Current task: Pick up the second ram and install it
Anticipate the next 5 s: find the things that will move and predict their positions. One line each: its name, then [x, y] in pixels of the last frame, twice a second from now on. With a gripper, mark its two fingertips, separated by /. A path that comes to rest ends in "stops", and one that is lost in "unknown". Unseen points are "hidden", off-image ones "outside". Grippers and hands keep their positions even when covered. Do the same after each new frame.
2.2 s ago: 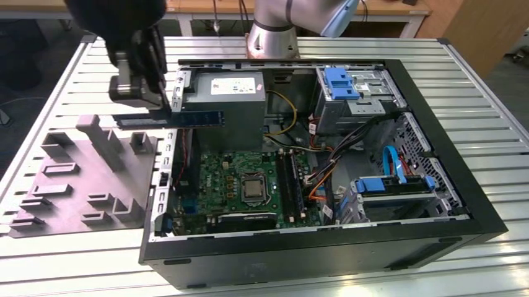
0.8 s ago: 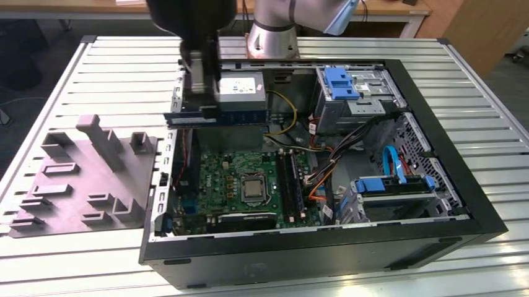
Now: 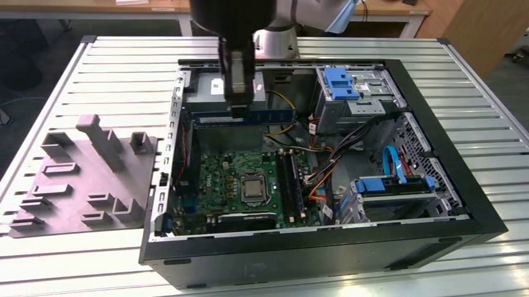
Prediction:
blue RAM stick: [245, 118] [258, 118] [269, 118] [269, 120] [268, 123] [268, 128] [268, 131] [268, 133] stops
gripper: [240, 121]/[240, 122] [257, 120]/[257, 121] [267, 120]/[267, 121] [267, 122]/[267, 122] [266, 126]/[266, 127] [266, 130]/[266, 131] [266, 135]/[266, 135] [266, 135]/[266, 136] [265, 135]/[265, 136] [265, 138]/[265, 138] [265, 141]/[265, 142]

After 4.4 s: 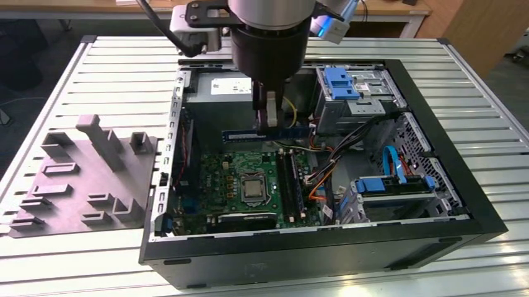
blue RAM stick: [267, 134] [267, 136] [267, 138] [267, 140] [267, 142] [267, 142] stops

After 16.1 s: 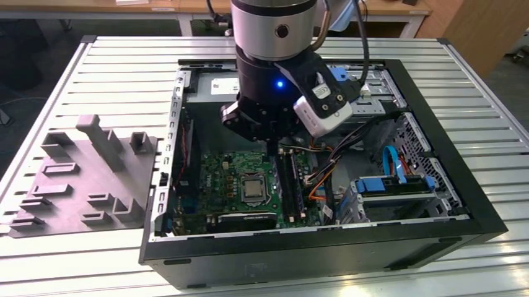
blue RAM stick: [273, 158] [276, 159] [279, 161] [281, 162] [281, 163] [282, 164] [283, 167] [284, 170] [284, 173] stops
gripper: [274, 156]/[273, 156] [278, 157]/[277, 157] [280, 159]/[279, 159] [282, 158]/[281, 159] [283, 157]/[282, 157] [283, 159]/[282, 159] [285, 162]/[284, 162] [286, 164]/[285, 164] [287, 167]/[286, 167] stops

